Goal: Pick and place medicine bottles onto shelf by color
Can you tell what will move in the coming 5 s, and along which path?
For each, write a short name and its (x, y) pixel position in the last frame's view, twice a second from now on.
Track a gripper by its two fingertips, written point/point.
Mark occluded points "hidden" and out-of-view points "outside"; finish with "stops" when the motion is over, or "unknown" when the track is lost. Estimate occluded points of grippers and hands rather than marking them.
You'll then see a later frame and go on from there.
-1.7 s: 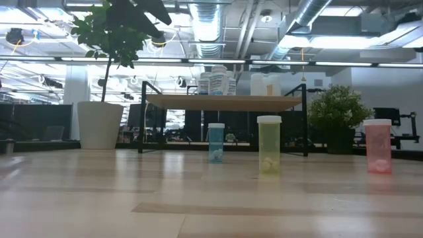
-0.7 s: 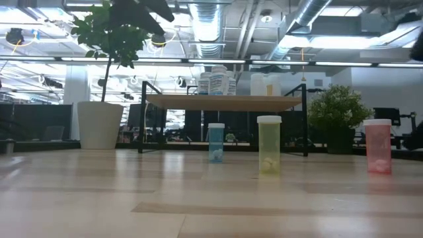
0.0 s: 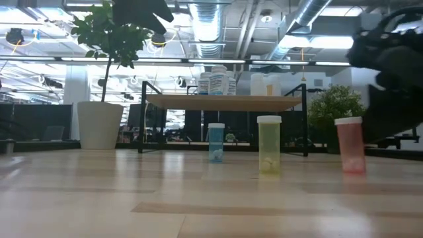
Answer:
blue pill bottle: (216, 143) (216, 143) (216, 143) (216, 143) (214, 142) (206, 142) (206, 142) (206, 142) (206, 142) (207, 140) (208, 133)
yellow pill bottle: (269, 145) (269, 145) (265, 145) (247, 143) (235, 143) stops
red pill bottle: (351, 145) (334, 156) (311, 164) (264, 159) (231, 157) (223, 155) stops
robot's left gripper: (166, 33)/(172, 22) (166, 33)/(172, 22) (164, 35)/(170, 25) (163, 35)/(169, 26) (161, 37)/(166, 29) (161, 37)/(166, 29) (167, 47)/(167, 35) (204, 96)/(213, 92) (212, 122)/(222, 122) (208, 135)/(218, 139) (210, 137)/(213, 138)
robot's right gripper: (343, 146)/(344, 146) (314, 143)/(314, 143) (359, 168)/(359, 168) (287, 165)/(287, 165) (249, 147)/(250, 148) (236, 141)/(236, 142) (253, 52)/(253, 53) outside outside outside outside

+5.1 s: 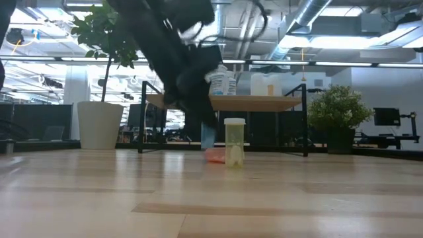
blue pill bottle: (208, 132) (189, 99) (175, 75) (179, 86) stops
robot's left gripper: (211, 129)/(214, 128) (187, 61)/(191, 60) (173, 75)/(177, 74) (179, 89)/(183, 89) (180, 88)/(184, 88) (181, 89)/(185, 89) (179, 89)/(189, 88) (183, 60)/(195, 57) (209, 24)/(210, 10) (210, 49)/(208, 35) (230, 98)/(225, 91)

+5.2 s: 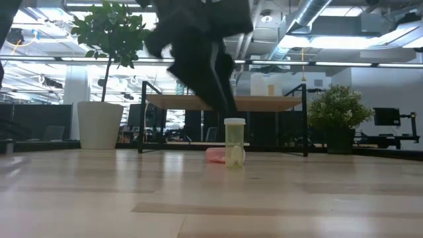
yellow pill bottle: (235, 143) (235, 143) (235, 143) (213, 115) (190, 87) (175, 74) (171, 81) (169, 84) stops
robot's left gripper: (234, 113)/(223, 111) (234, 131)/(224, 136) (242, 132)/(235, 137) (229, 124)/(227, 124) (186, 60)/(186, 59) (176, 72)/(177, 71) (172, 77)/(173, 76) (170, 78)/(170, 78) (174, 84)/(174, 83) (171, 84)/(173, 84) (175, 71)/(179, 69)

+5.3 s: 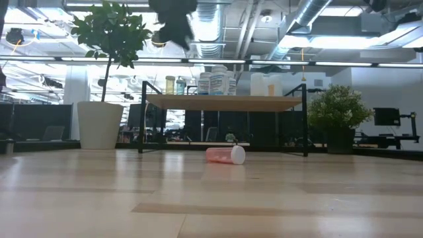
red pill bottle: (225, 155) (225, 155) (225, 155) (224, 155) (220, 155) (213, 145) (197, 91) (180, 38) (178, 54) (181, 72) (184, 79)
robot's left gripper: (188, 50)/(191, 41) (217, 22)/(214, 14) (243, 57)/(235, 49) (237, 133)/(221, 137) (233, 159)/(217, 166) (222, 165)/(216, 167) (232, 83)/(233, 82) (193, 25)/(195, 24) (187, 45)/(190, 43) (190, 74)/(193, 73) (188, 81)/(191, 81)

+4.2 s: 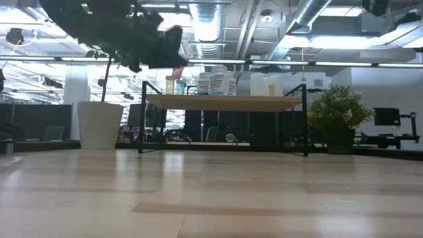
red pill bottle: (179, 67) (182, 74) (185, 81) (184, 82) stops
robot's left gripper: (183, 65)/(186, 64) (190, 78)/(193, 77) (188, 81)/(192, 80) (185, 82)/(194, 81) (186, 79)/(195, 78) (189, 50)/(198, 48) outside (144, 10)/outside (133, 25)/(131, 9) (119, 25)/(113, 9) (112, 24)/(104, 9)
robot's right gripper: outside outside outside outside outside outside outside outside (345, 4)/(344, 5) (360, 7)/(359, 7) (367, 18)/(366, 19)

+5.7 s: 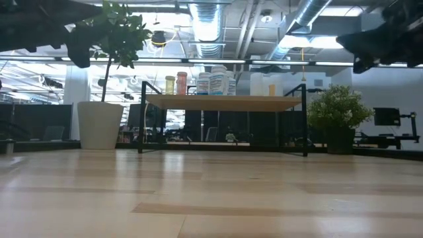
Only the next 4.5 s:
robot's left gripper: (112, 28)/(104, 13) (113, 54)/(106, 41) (114, 64)/(108, 55) stops
robot's right gripper: (339, 39)/(338, 39) (340, 51)/(340, 51) stops

